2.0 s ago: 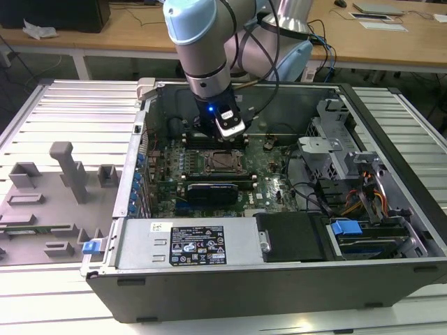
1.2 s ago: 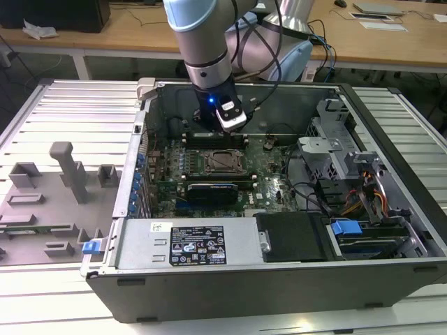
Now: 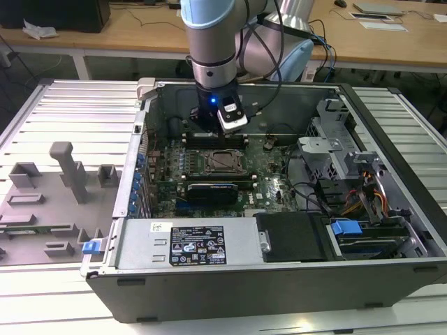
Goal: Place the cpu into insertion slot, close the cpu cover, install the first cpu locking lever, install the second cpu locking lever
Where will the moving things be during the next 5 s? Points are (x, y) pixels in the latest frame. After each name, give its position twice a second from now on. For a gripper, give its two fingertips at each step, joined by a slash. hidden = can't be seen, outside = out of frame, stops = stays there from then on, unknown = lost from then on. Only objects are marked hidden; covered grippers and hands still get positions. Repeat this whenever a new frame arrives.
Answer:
gripper: (223, 144)/(223, 144) (224, 146)/(223, 146) (224, 149)/(224, 149) (224, 151)/(224, 151) (224, 149)/(224, 149) (222, 149)/(222, 149) (221, 151)/(221, 151) (222, 156)/(222, 156) (225, 157)/(224, 157) (225, 153)/(225, 153) (225, 153)/(225, 153)

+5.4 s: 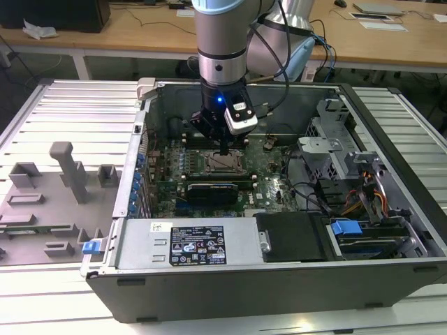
gripper: (225, 153)/(225, 153) (225, 153)/(225, 153) (225, 154)/(225, 153) (225, 157)/(225, 157) (226, 159)/(226, 159) (226, 163)/(226, 163) (223, 164)/(223, 164) (219, 167)/(219, 166) (216, 166)/(216, 166) (215, 170)/(214, 170) (212, 168)/(212, 168)

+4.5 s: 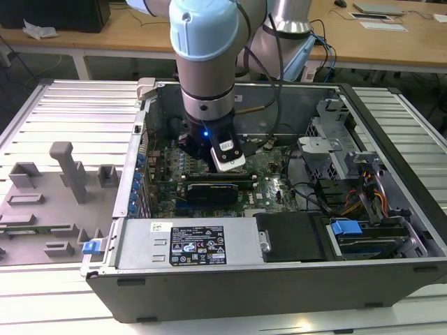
gripper: (215, 170)/(214, 170) (212, 168)/(212, 168) (210, 169)/(210, 169) (208, 171)/(208, 171) (207, 170)/(207, 170) (205, 171)/(205, 171) (205, 171)/(205, 171) (205, 170)/(205, 170) (206, 165)/(205, 165) (212, 166)/(212, 166) (219, 169)/(219, 169)

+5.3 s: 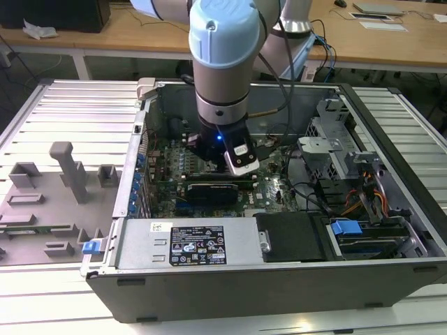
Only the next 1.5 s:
gripper: (222, 170)/(222, 170) (225, 166)/(225, 166) (225, 159)/(225, 159) (226, 156)/(225, 156)

